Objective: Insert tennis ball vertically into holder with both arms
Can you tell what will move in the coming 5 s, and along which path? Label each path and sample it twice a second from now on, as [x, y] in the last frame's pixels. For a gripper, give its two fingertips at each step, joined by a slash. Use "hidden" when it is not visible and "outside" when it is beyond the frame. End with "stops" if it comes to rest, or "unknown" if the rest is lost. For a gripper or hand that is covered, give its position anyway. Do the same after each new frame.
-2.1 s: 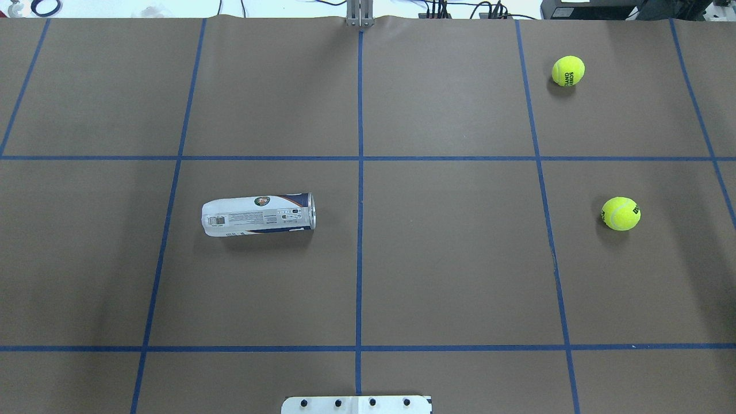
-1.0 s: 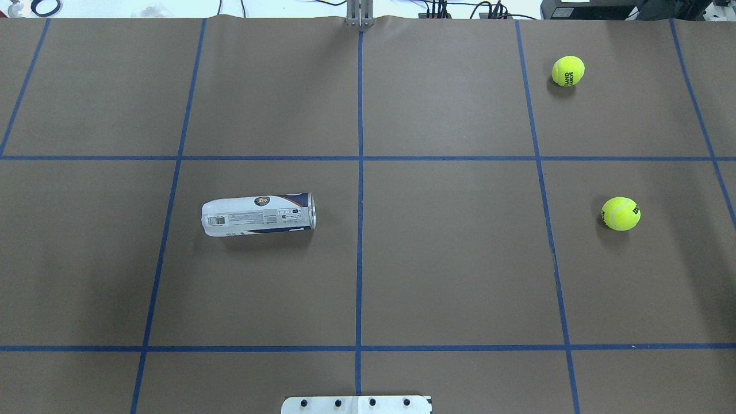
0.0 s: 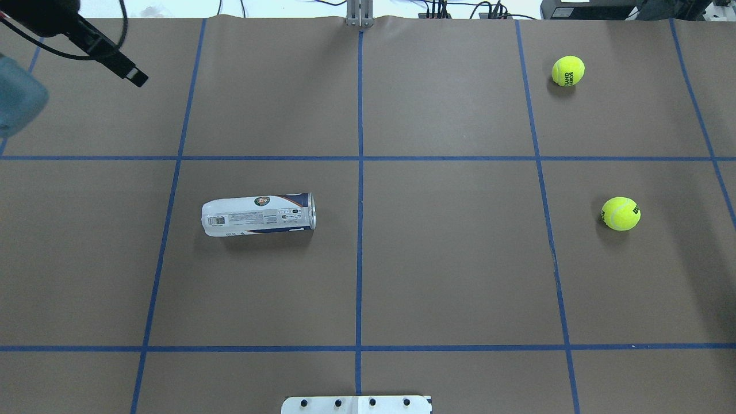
robot's left gripper: [116, 57]/[145, 83] [221, 88]/[238, 128] [281, 152]/[292, 195] [298, 171]/[302, 214] [315, 182]/[317, 224] [314, 183]/[316, 225] [312, 187]/[314, 228] [315, 195]/[316, 235] stops

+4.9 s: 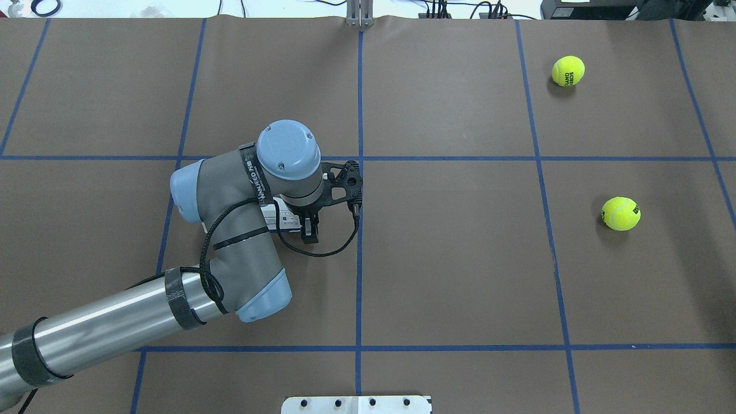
white and blue tennis ball can: [259, 215] [268, 200] [295, 170] [325, 139] [339, 122] [324, 133] [325, 147] [331, 156] [334, 163] [333, 170] [332, 174]
robot's left gripper: [311, 198]/[313, 232] [321, 180]/[323, 216] [341, 129]/[354, 168] [358, 76]/[386, 108] [328, 68]/[356, 94] [311, 83]/[338, 109] [318, 108]/[344, 136] [323, 115]/[349, 144] [327, 125]/[353, 154] [329, 128]/[354, 156] [325, 129]/[355, 163]

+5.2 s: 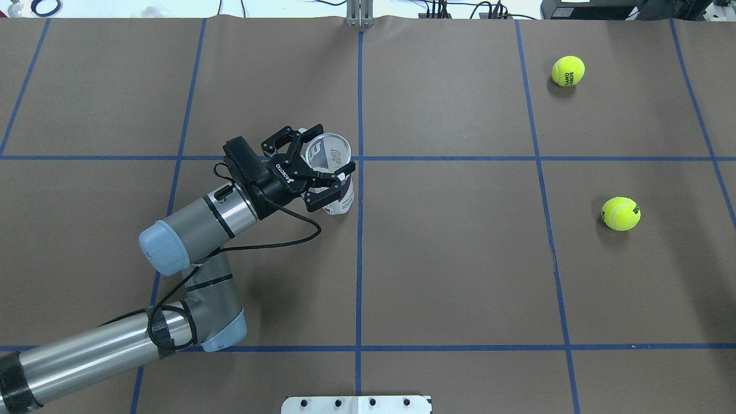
robot's left gripper: [325, 129]/[355, 163] [328, 120]/[359, 156] [319, 100]/[353, 138] [263, 94]/[299, 133] [232, 129]/[264, 163] [233, 143]/[264, 175] stops
robot's right gripper: outside outside outside outside outside [681, 180]/[724, 184] [627, 192]/[668, 193] [610, 201]/[650, 200] [604, 209]/[644, 205] [599, 212]/[638, 208] [599, 213]/[626, 211]

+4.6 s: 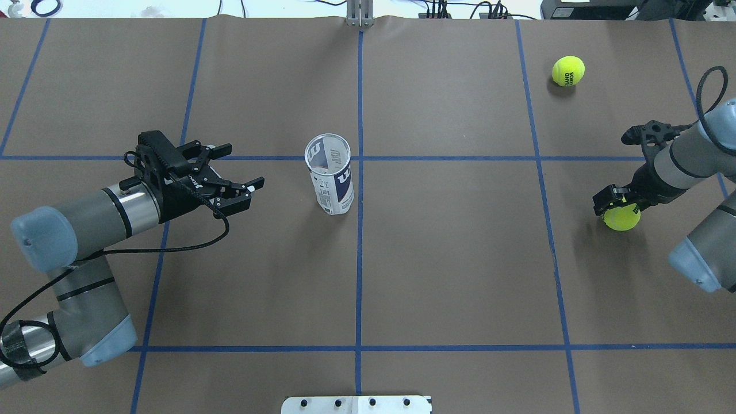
yellow tennis ball: [621, 214] [614, 211] [612, 176] [606, 143] [598, 126] [592, 122] [585, 116] [581, 113] [579, 113] stops
robot's left gripper: [234, 149]/[263, 180] [234, 148]/[264, 179] [241, 152]/[270, 181] [258, 171]/[286, 200] [281, 190]/[308, 219] [300, 193]/[327, 223] [303, 191]/[331, 219] [313, 190]/[340, 219] [318, 188]/[346, 216] [321, 184]/[349, 212] [319, 181]/[347, 208]
robot's right gripper: [598, 212]/[636, 209] [596, 212]/[624, 209] [596, 174]/[623, 174] [589, 135]/[617, 136] [578, 121]/[606, 123] [575, 119]/[603, 121] [565, 110]/[593, 115] [561, 107]/[589, 112] stops

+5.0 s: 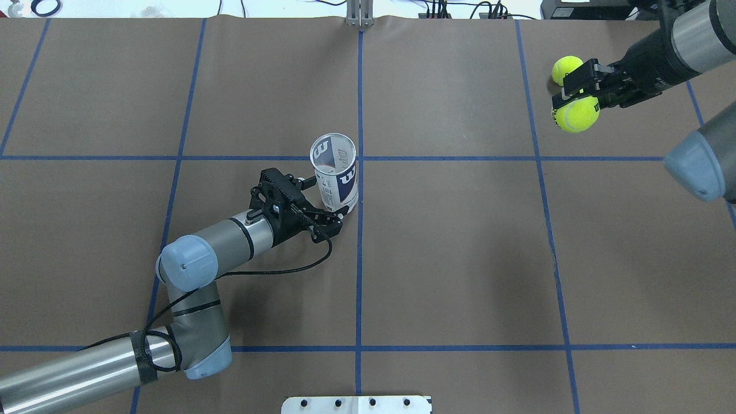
yellow tennis ball: [575, 112] [565, 106] [530, 103] [457, 98] [407, 106] [372, 123] [338, 140] [336, 147] stops
robot's left gripper: [319, 181]/[348, 208] [329, 178]/[358, 205] [330, 175]/[359, 202] [329, 174]/[359, 201] [329, 174]/[359, 200] [334, 172]/[363, 198] stops
robot's right gripper: [555, 105]/[583, 110] [547, 100]/[575, 106] [515, 95]/[543, 102] [439, 89]/[471, 99] [343, 96]/[381, 108] [312, 123]/[350, 132] [312, 135]/[349, 143] [317, 140]/[353, 148] [320, 142]/[357, 150] [321, 142]/[359, 150] [314, 136]/[365, 149]

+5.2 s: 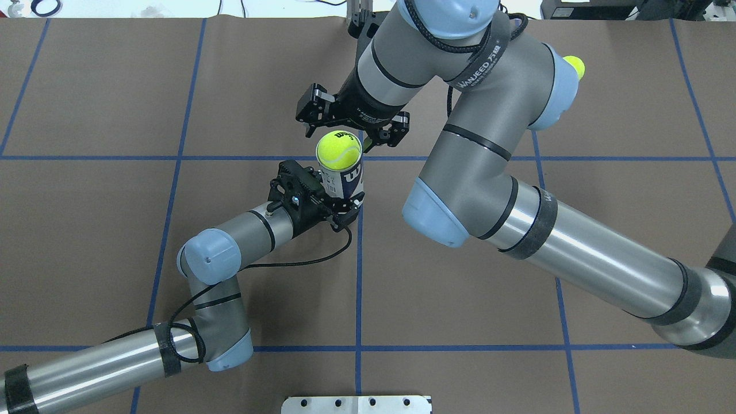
robot's right gripper: [312, 135]/[364, 148] [319, 138]/[347, 145] [333, 142]/[333, 142] [334, 146]/[334, 146] [331, 158]/[331, 158] [328, 156]/[328, 156] [329, 153]/[329, 153] [341, 134]/[341, 134] [427, 80]/[427, 80] [537, 55]/[537, 55] [556, 59]/[578, 55]

